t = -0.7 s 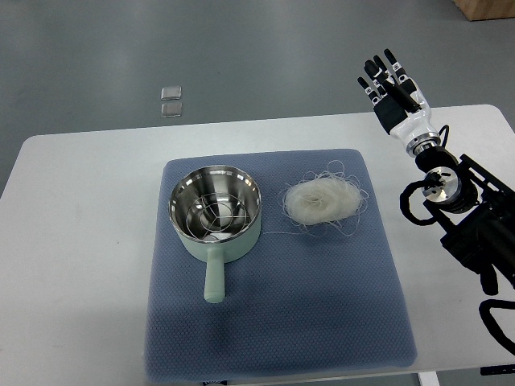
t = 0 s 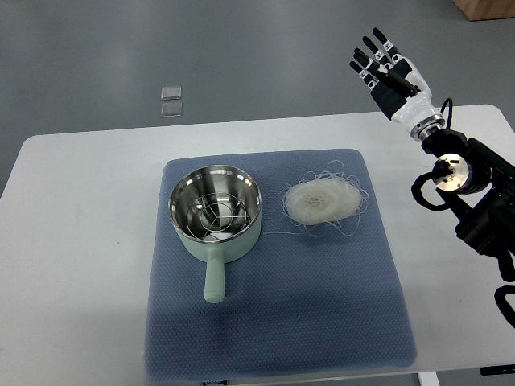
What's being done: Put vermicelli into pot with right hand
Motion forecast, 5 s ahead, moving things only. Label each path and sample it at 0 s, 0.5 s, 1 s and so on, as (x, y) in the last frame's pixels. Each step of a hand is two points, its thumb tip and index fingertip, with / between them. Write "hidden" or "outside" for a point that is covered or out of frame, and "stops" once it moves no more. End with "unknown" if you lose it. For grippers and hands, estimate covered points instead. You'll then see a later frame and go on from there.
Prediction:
white vermicelli bundle: (323, 201) (323, 201) (323, 201) (323, 201) (323, 201) (327, 198) (317, 127) (268, 105) (226, 140) (207, 161) (210, 183)
right robot hand: (378, 75)/(375, 30) (359, 117)/(343, 74) (340, 160)/(310, 119) (326, 200)/(287, 161) (332, 218)/(294, 178) (328, 211)/(308, 178) (318, 140)/(298, 102) (270, 119)/(248, 77) (228, 153)/(206, 114) (207, 172)/(190, 134) (210, 194)/(194, 158)

